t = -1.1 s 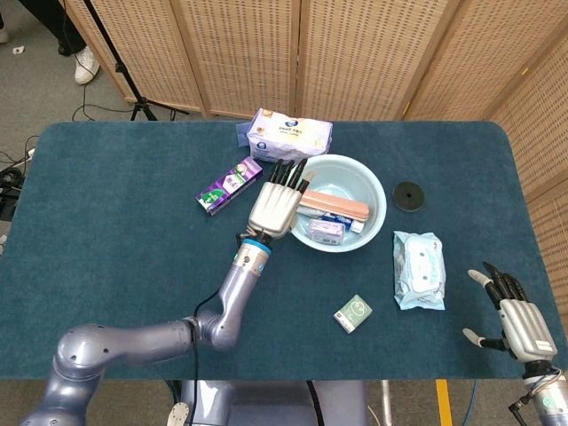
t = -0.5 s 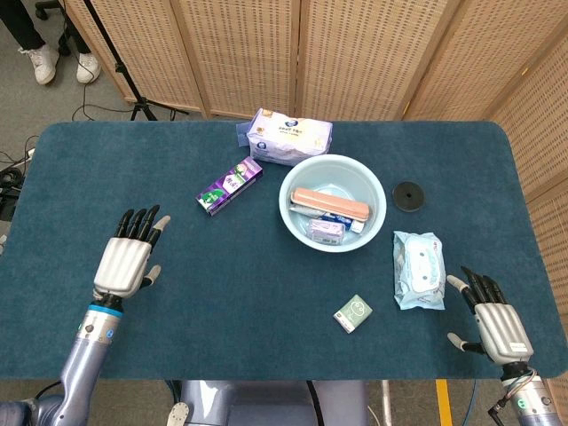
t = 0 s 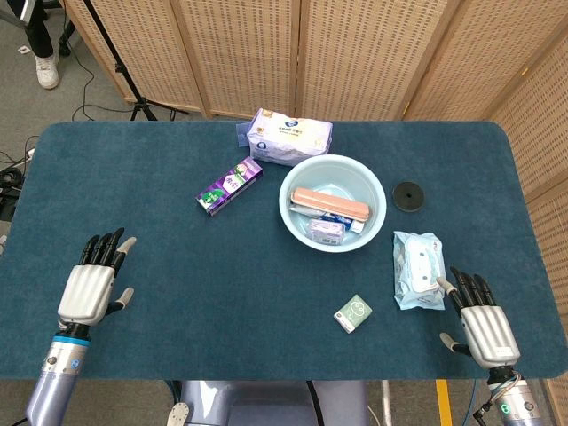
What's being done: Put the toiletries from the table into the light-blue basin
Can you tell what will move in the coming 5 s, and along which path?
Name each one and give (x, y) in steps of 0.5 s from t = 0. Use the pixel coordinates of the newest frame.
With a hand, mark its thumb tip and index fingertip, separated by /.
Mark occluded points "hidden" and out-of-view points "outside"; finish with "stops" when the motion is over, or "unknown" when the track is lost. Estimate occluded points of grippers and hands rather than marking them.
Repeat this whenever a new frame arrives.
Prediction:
small green tissue pack: (353, 314) (353, 314) (353, 314) (353, 314) (355, 316) (358, 319) (356, 311) (347, 284) (328, 245) (322, 224) (322, 221)
left robot hand: (131, 289)/(134, 239) (123, 292)/(124, 240) (120, 290)/(118, 237) (121, 290)/(119, 237) (120, 291)/(118, 237) (120, 292)/(117, 237) (118, 290)/(115, 235) (115, 287)/(111, 232) (110, 283)/(104, 229) stops
right robot hand: (441, 335)/(438, 279) (426, 343)/(419, 289) (388, 340)/(374, 292) (369, 337)/(355, 295) (365, 335)/(351, 296) (364, 332)/(353, 296) (364, 324)/(353, 289) (355, 297)/(342, 263) (334, 257)/(320, 227) (328, 236)/(314, 201) (335, 231)/(318, 193)

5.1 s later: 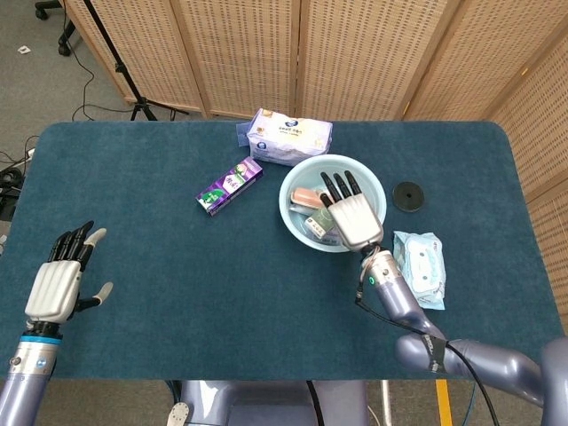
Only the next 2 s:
right robot hand: (337, 231)/(319, 192) (390, 291)/(374, 237) (437, 320)/(433, 263) (441, 324)/(437, 267) (440, 326)/(437, 268)

